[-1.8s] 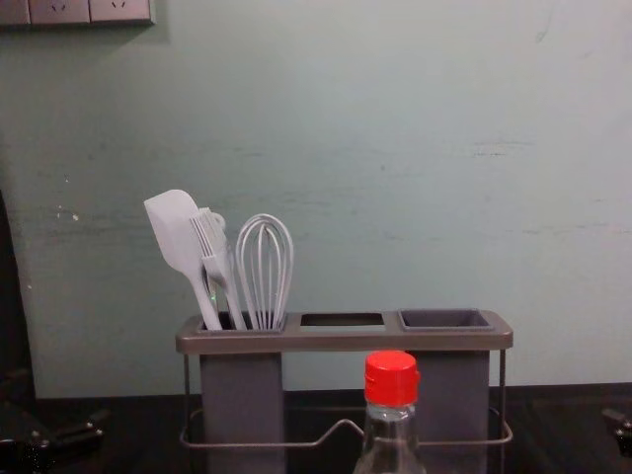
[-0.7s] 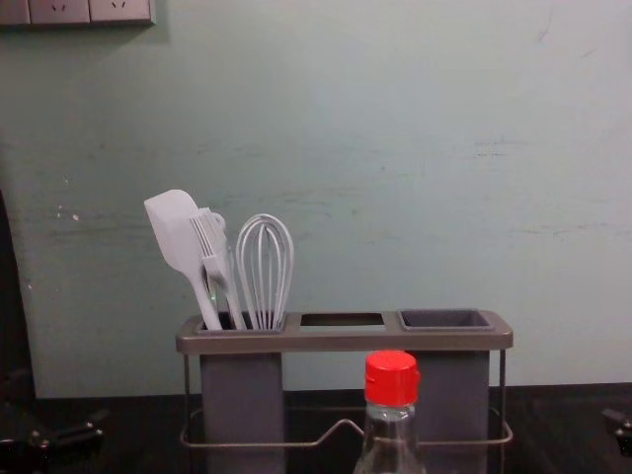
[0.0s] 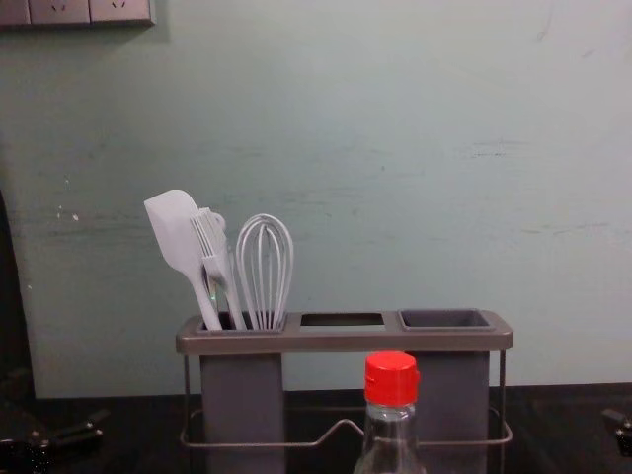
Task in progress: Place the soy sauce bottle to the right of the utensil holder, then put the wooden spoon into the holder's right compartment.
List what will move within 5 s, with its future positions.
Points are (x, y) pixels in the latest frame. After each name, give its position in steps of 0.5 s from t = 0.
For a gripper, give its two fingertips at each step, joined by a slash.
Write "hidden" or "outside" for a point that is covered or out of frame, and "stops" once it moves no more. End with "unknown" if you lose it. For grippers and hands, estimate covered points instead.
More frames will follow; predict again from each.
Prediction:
soy sauce bottle with red cap: (391, 464) (391, 464) (391, 464) (391, 464) (391, 464) (391, 464) (391, 464) (391, 464) (397, 459) (439, 435) (552, 418)
right gripper: (606, 416)/(630, 380) (611, 421)/(630, 385) outside outside outside (365, 401)/(425, 347) (346, 404)/(407, 354) (344, 397)/(392, 361) (352, 379)/(393, 353) (393, 343)/(436, 320) (519, 316)/(562, 297)

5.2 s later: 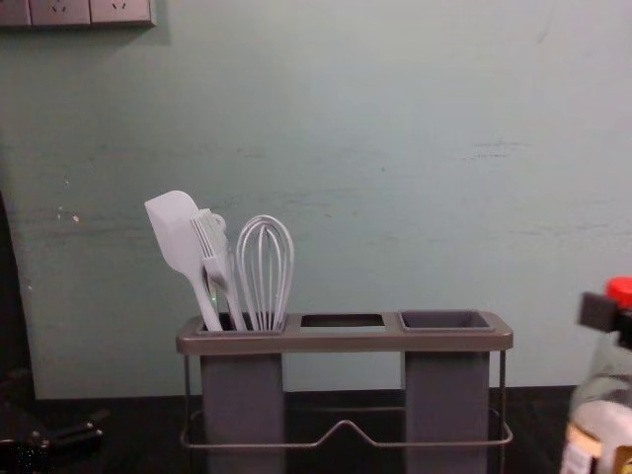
soy sauce bottle with red cap: (610, 415) (620, 420) (602, 402) (571, 403) (546, 406) (536, 409) stops
right gripper: (586, 310)/(628, 293) (630, 302)/(630, 290) (589, 297)/(627, 290) (550, 305)/(588, 299) (521, 309)/(556, 303) (514, 281)/(561, 274) (517, 250)/(575, 238) (498, 404)/(556, 364) outside outside outside

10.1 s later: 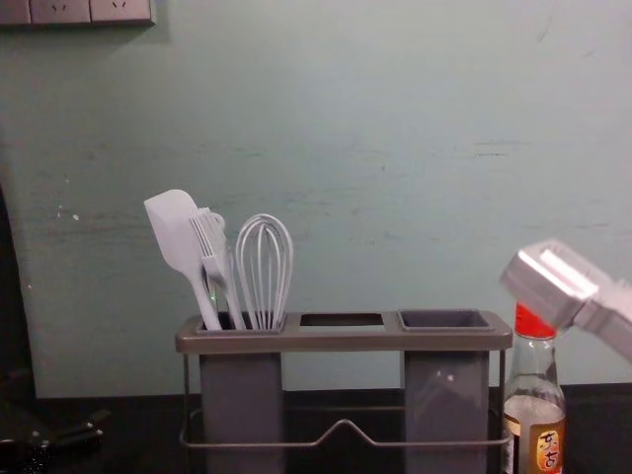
wooden spoon: hidden (476, 469) (522, 354) (544, 274) (529, 247) (514, 221) (486, 206) (449, 199) (413, 193) (418, 264) (425, 294)
right gripper: outside (420, 472)/(494, 460) (436, 318)/(502, 292) (439, 211)/(502, 179) (423, 176)/(488, 149) (407, 141)/(474, 119) (388, 123)/(452, 105) (366, 115)/(424, 102) (344, 108)/(397, 100) (346, 180)/(401, 172) (357, 212)/(412, 204)

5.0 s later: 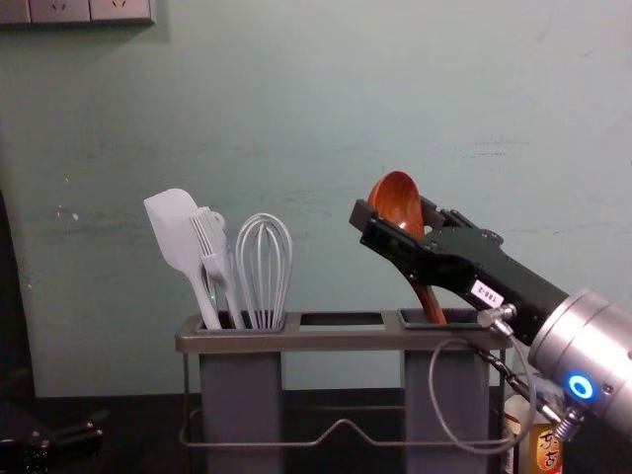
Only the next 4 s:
wooden spoon: (425, 294) (425, 307) (423, 334) stops
right gripper: (357, 212)/(412, 204) (366, 200)/(426, 195) (420, 121)/(489, 130) (517, 120)/(587, 122) (571, 223)/(612, 218) (613, 315)/(630, 303) (609, 367)/(630, 347) (608, 376)/(630, 354) (608, 376)/(630, 354)

